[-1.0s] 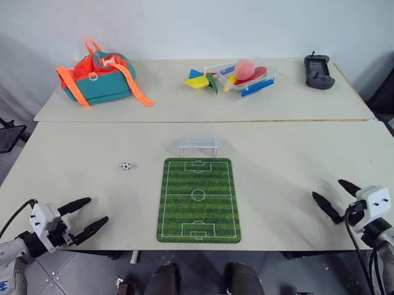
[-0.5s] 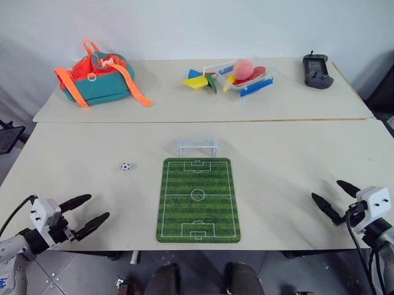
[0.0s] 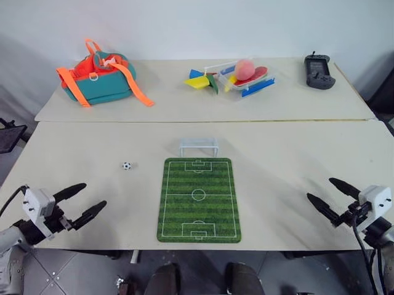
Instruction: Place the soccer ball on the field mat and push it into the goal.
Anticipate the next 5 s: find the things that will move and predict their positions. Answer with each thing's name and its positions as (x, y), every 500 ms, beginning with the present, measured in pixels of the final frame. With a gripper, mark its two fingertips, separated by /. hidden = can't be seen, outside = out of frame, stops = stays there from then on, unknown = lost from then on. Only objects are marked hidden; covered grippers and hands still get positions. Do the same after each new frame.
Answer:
small soccer ball: (126, 166) (132, 163) (143, 170) (154, 178) (189, 196) (200, 223) (204, 232) (206, 230) (205, 227) (207, 225) (207, 225)
green soccer field mat: (198, 200) (203, 200) (203, 200) (203, 200) (203, 200) (207, 200) (208, 200) (208, 200) (208, 200) (206, 206) (206, 206)
left gripper: (86, 185)/(106, 202) (117, 152)/(134, 168) (136, 162)/(147, 175) (155, 172)/(160, 182) (194, 191)/(197, 202) (205, 217)/(207, 229) (209, 226)/(211, 239) (211, 224)/(213, 236) (210, 219)/(212, 238) (211, 210)/(212, 244) (211, 222)/(212, 238)
right gripper: (329, 179)/(307, 194) (323, 192)/(310, 219) (324, 194)/(312, 223) (324, 196)/(314, 227) (318, 198)/(312, 231) (313, 215)/(307, 252) (312, 221)/(307, 259) (311, 222)/(307, 259) (312, 218)/(309, 253) (313, 214)/(309, 248) (312, 214)/(307, 247)

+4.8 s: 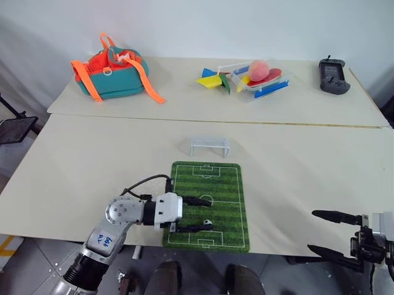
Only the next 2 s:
small soccer ball: (207, 225) (207, 225) (214, 185) (217, 163) (219, 146)
left gripper: (211, 204)/(213, 227) (211, 250)/(211, 256) (217, 192)/(217, 195) (193, 171)/(199, 180) (175, 154)/(183, 168)
right gripper: (311, 213)/(307, 246) (313, 217)/(307, 249) (315, 217)/(305, 248) (314, 205)/(304, 234) (313, 196)/(303, 223)

